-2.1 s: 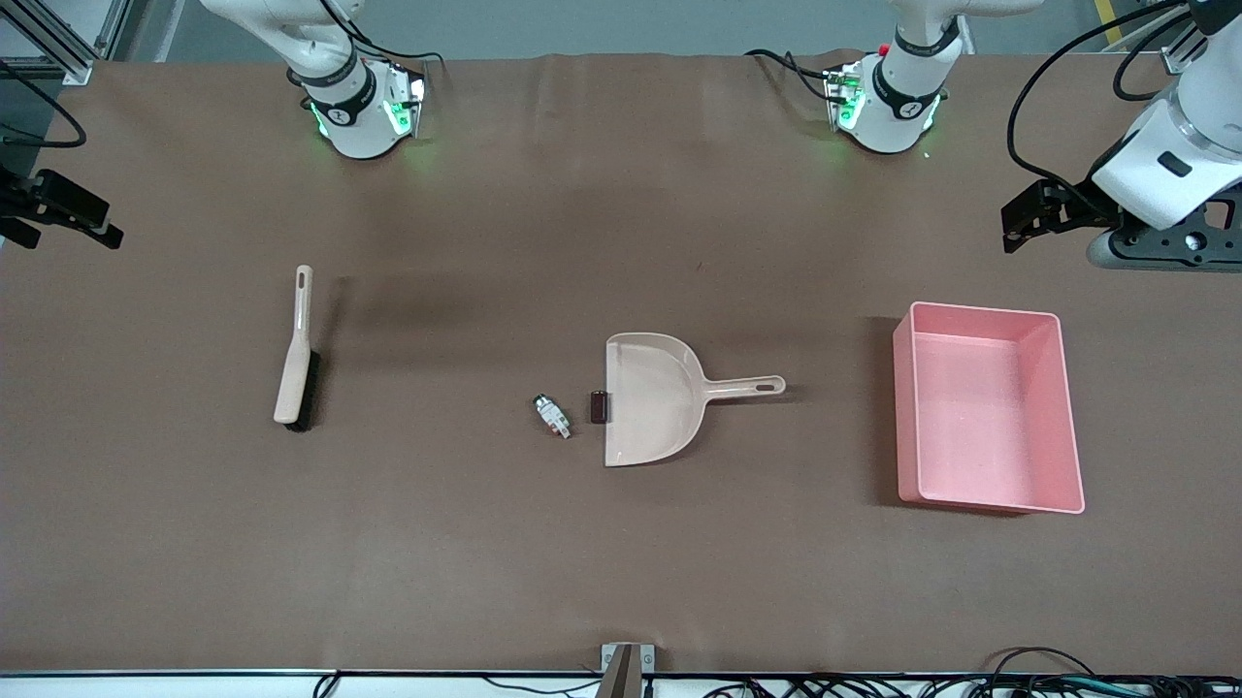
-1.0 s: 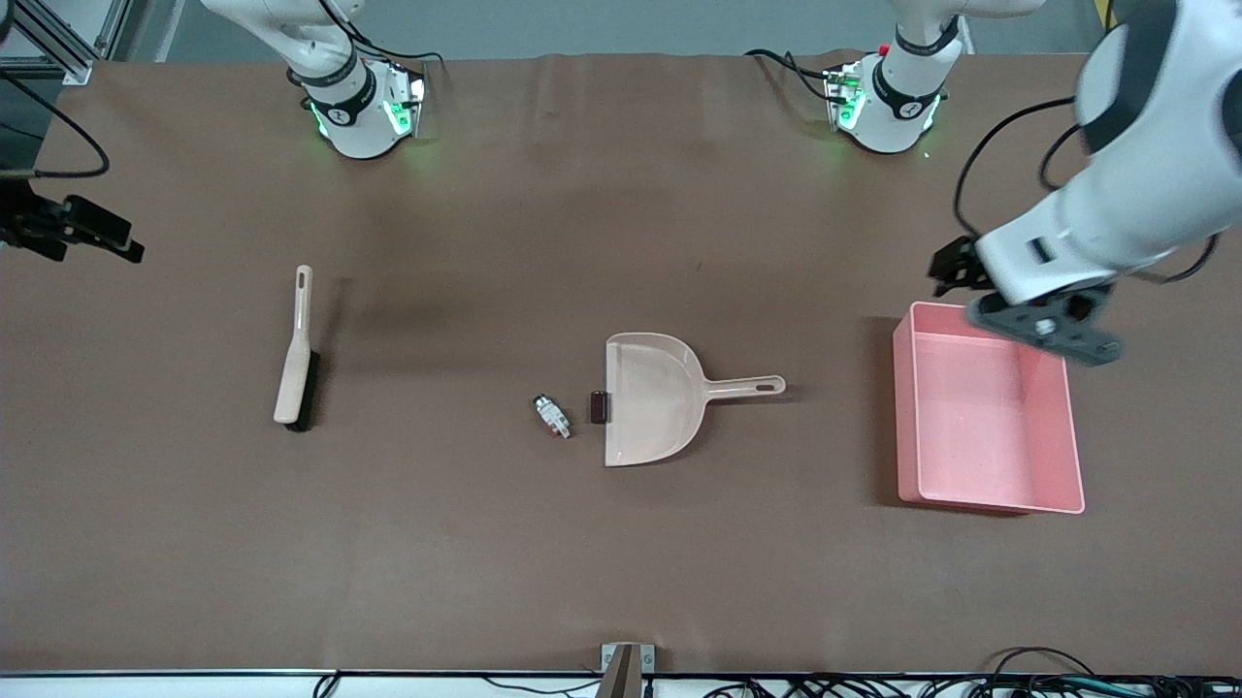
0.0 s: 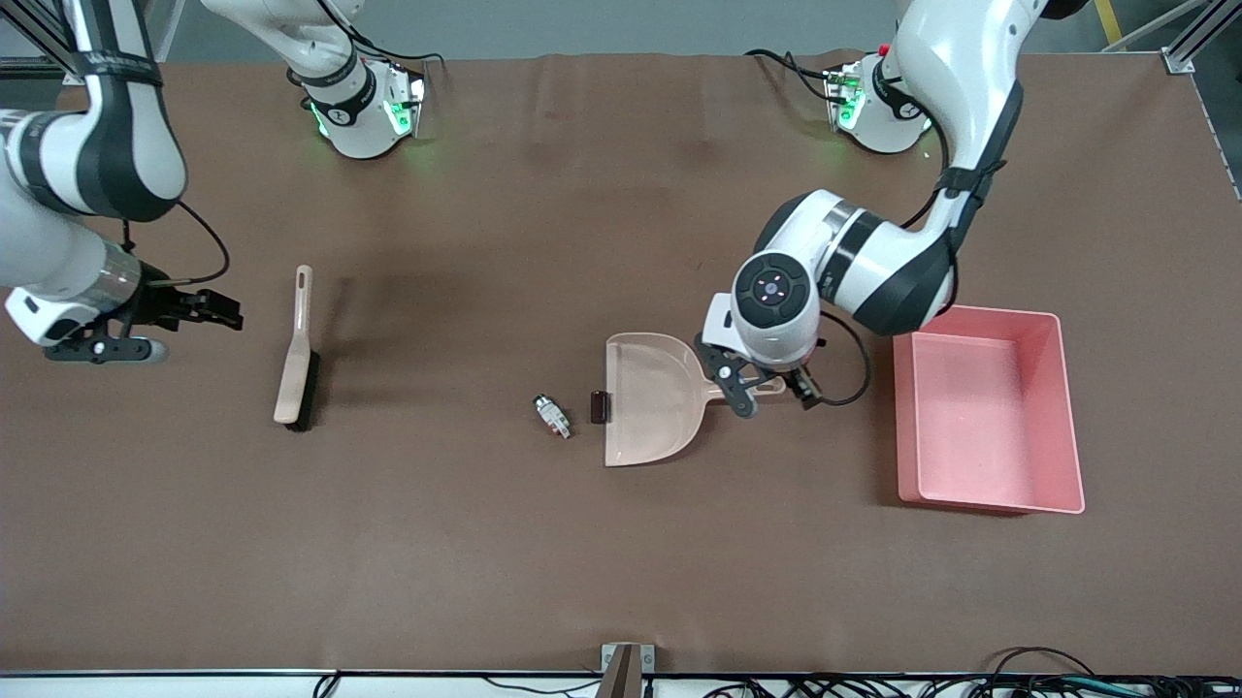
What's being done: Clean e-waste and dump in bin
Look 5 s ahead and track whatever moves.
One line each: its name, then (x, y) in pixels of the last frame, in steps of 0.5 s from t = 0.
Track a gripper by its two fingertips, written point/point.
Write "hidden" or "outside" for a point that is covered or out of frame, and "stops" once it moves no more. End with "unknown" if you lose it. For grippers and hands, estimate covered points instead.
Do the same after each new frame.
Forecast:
beige hand brush: (299, 357) (299, 357) (299, 357) (299, 357) (298, 357) (301, 356) (325, 354) (371, 357) (416, 360) (453, 370) (486, 384)
robot's left gripper: (767, 343)/(798, 390) (739, 355)/(756, 403) (720, 354)/(728, 399) (711, 357)/(716, 400) (713, 362)/(717, 403) (714, 364)/(718, 401) (718, 375)/(720, 398) stops
robot's right gripper: (177, 324)/(236, 323) (218, 337)/(274, 334) (244, 354)/(297, 352) (267, 368)/(316, 366) (278, 370)/(312, 368) (285, 369)/(308, 368) (314, 362)/(337, 361) (332, 368)/(356, 367) (395, 371)/(420, 371) (437, 397)/(461, 396) (475, 407)/(499, 405)

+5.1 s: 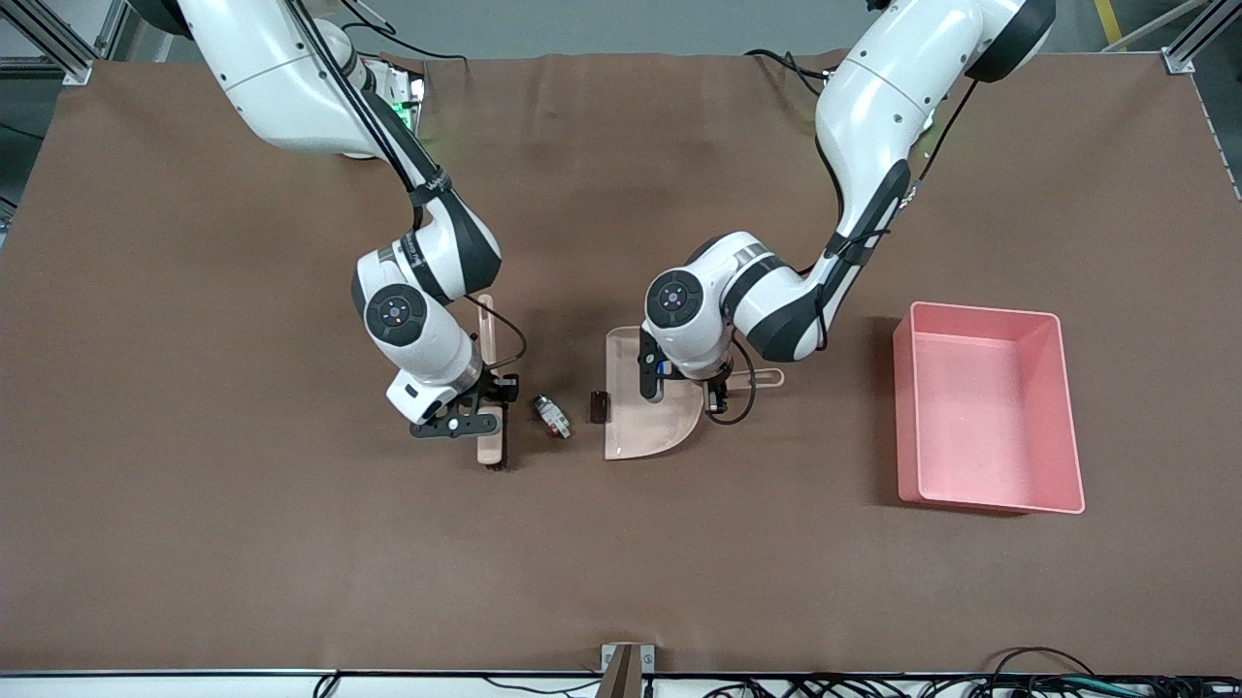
beige hand brush: (491, 386) (519, 379) (543, 371) (562, 364) (579, 358) (597, 353) (587, 359) (558, 367) (466, 374) (369, 368) (301, 356)
beige dustpan: (670, 390) (670, 390) (670, 390) (670, 391) (670, 392) (669, 392) (665, 400) (659, 408) (659, 422) (709, 445) (839, 467)
white and orange electronic part: (553, 415) (554, 416) (569, 413) (586, 408) (603, 405) (621, 404) (627, 408) (628, 413) (630, 425) (683, 449) (818, 468)
dark cylindrical capacitor: (598, 407) (597, 407) (594, 407) (604, 406) (627, 405) (686, 406) (677, 412) (670, 420) (679, 434) (733, 452) (865, 468)
robot's left gripper: (716, 378)/(717, 396) (715, 379)/(715, 396) (714, 377)/(715, 399) (714, 380)/(715, 397) (715, 380)/(715, 397) (715, 380)/(716, 397) (716, 380)/(716, 398) (704, 397)/(705, 415) (705, 405)/(707, 422) (752, 425)/(758, 445) (904, 444)/(914, 465)
robot's right gripper: (480, 406)/(504, 404) (510, 398)/(533, 395) (533, 388)/(556, 384) (549, 386)/(571, 382) (572, 377)/(594, 373) (590, 370)/(613, 366) (601, 368)/(623, 365) (555, 386)/(578, 384) (456, 398)/(480, 398) (351, 386)/(375, 387) (272, 372)/(295, 373)

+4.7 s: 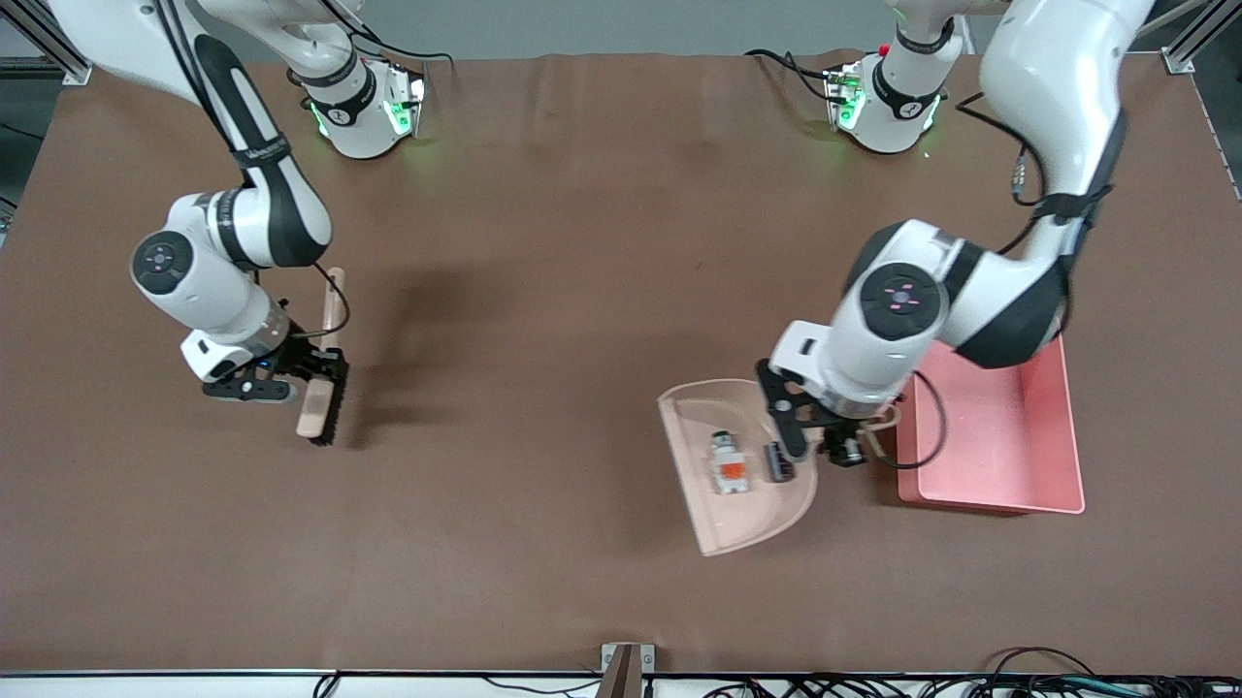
beige hand brush: (326, 363) (280, 350) (287, 344) stops
beige dustpan: (751, 459) (915, 474) (1050, 446) (1103, 412) (1101, 407) (1101, 415) (1040, 445) (899, 446) (768, 435) (736, 416) (703, 398)
white and orange electronic part: (730, 463) (896, 472) (1027, 442) (1074, 410) (991, 416) (931, 417) hidden hidden (922, 415) stops
dark cylindrical capacitor: (778, 461) (941, 474) (1072, 446) (1106, 417) (1029, 410) (986, 426) hidden (1025, 437) stops
robot's left gripper: (814, 429)/(822, 450) (974, 445)/(985, 467) (1113, 420)/(1123, 442) (1177, 390)/(1185, 411) (1176, 393)/(1181, 414) (1176, 401)/(1180, 423) (1127, 446)/(1131, 469) (971, 448)/(972, 470) (813, 423)/(814, 442) (763, 406)/(764, 424) (726, 379)/(727, 396)
robot's right gripper: (312, 378)/(335, 379) (262, 365)/(285, 366) (274, 356)/(296, 357) (278, 354)/(300, 355) (273, 357)/(303, 358) (241, 356)/(292, 356) (156, 325)/(221, 322) (91, 282)/(167, 278) (75, 259)/(153, 264) (85, 245)/(162, 249) (52, 260)/(132, 268)

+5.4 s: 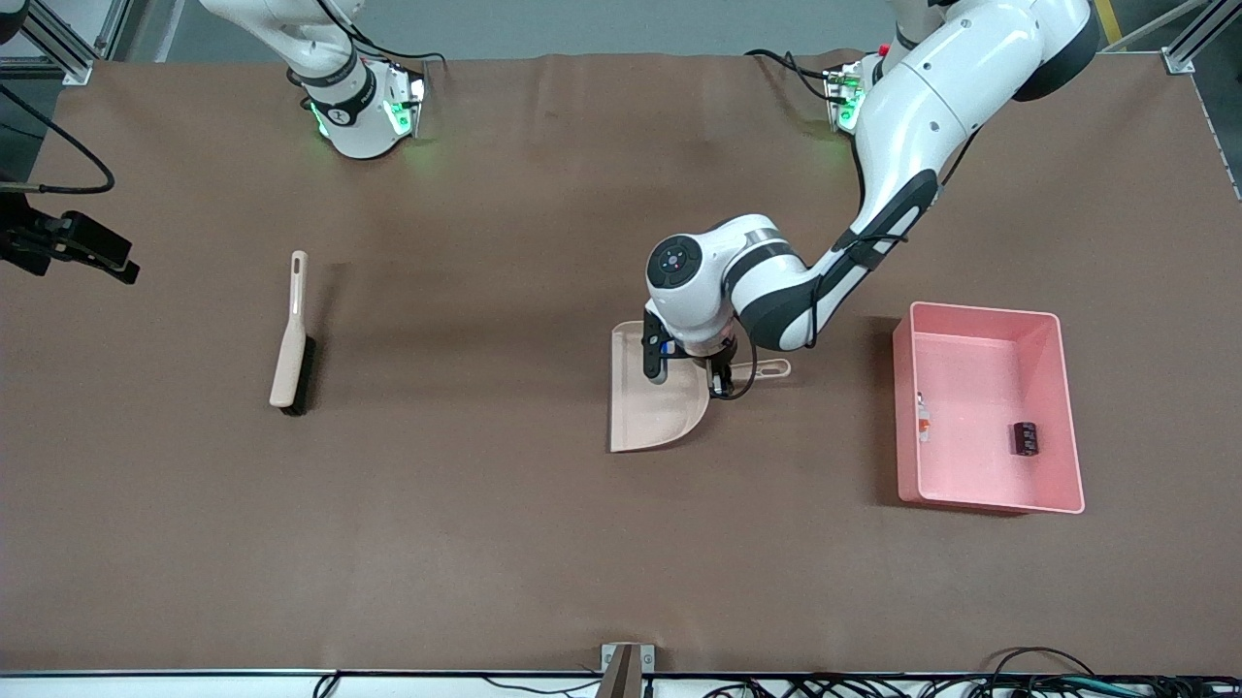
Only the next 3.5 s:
robot's left gripper: (723, 370)/(724, 387) (728, 372)/(729, 389) (729, 365)/(735, 412) (738, 362)/(763, 412) (826, 343)/(893, 380) (955, 337)/(1040, 352) (1037, 262)/(1120, 265) (1024, 201)/(1106, 206)

